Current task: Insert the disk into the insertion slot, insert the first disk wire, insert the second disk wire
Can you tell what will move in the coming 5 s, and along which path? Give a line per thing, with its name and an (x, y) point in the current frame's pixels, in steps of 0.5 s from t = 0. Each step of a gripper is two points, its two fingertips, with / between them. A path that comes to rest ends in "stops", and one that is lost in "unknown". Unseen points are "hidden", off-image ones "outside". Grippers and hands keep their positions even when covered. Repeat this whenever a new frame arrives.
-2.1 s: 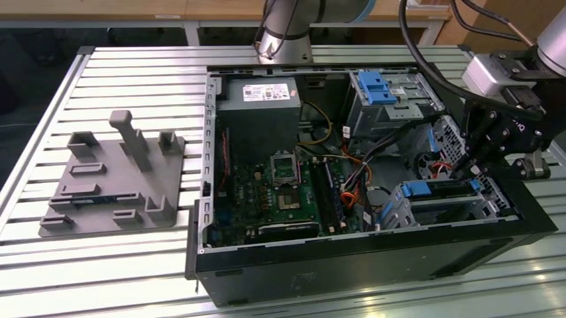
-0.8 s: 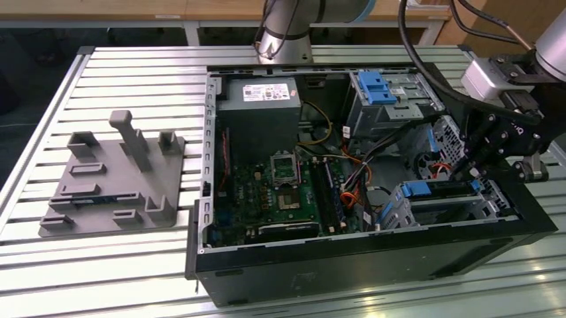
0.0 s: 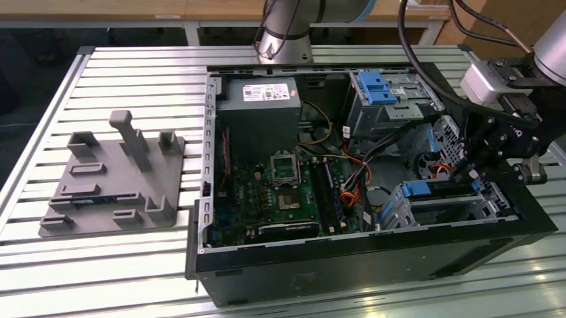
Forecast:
gripper: (458, 178)/(460, 182) (458, 179)/(460, 183) (457, 179)/(459, 184) (457, 179)/(459, 184) (457, 180)/(459, 184) (457, 181)/(459, 185) (456, 183)/(459, 187) (456, 184)/(460, 190) (461, 171)/(470, 188) (469, 160)/(479, 177) (479, 148)/(490, 165)

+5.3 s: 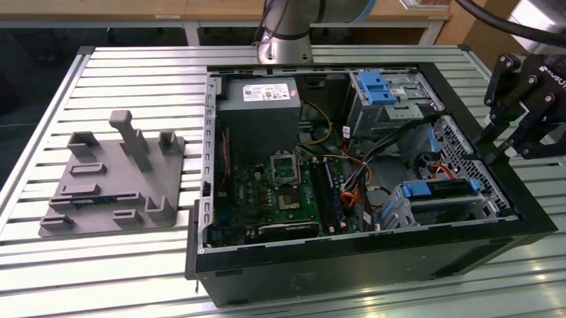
gripper: (481, 145)/(492, 163) (481, 145)/(492, 163) (481, 145)/(492, 163) (481, 145)/(492, 162) (477, 141)/(489, 157) (471, 133)/(483, 148) (462, 123)/(472, 137) (452, 115)/(461, 128) (441, 111)/(450, 123) (438, 114)/(447, 125) (437, 118)/(447, 128)

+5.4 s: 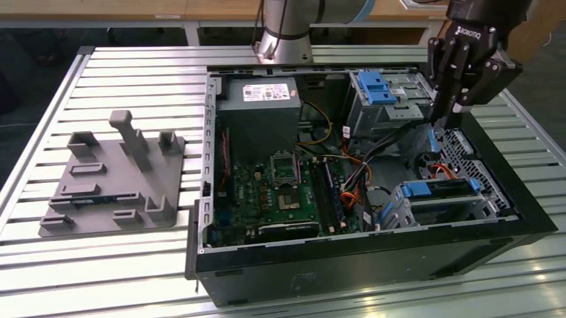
gripper: (436, 120)/(447, 129) (434, 120)/(445, 128) (430, 124)/(442, 131) (427, 128)/(438, 135) (424, 131)/(435, 139) (425, 135)/(436, 142) (428, 139)/(440, 145) (427, 142)/(438, 149) (424, 144)/(435, 150) stops

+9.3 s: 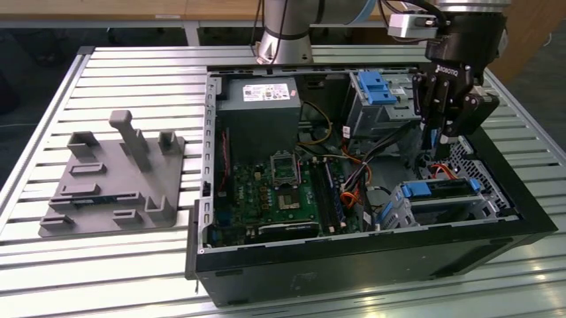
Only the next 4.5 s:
gripper: (426, 152)/(437, 160) (426, 152)/(437, 160) (428, 153)/(436, 159) (428, 153)/(436, 159) (431, 156)/(433, 157) (431, 157)/(433, 158) stops

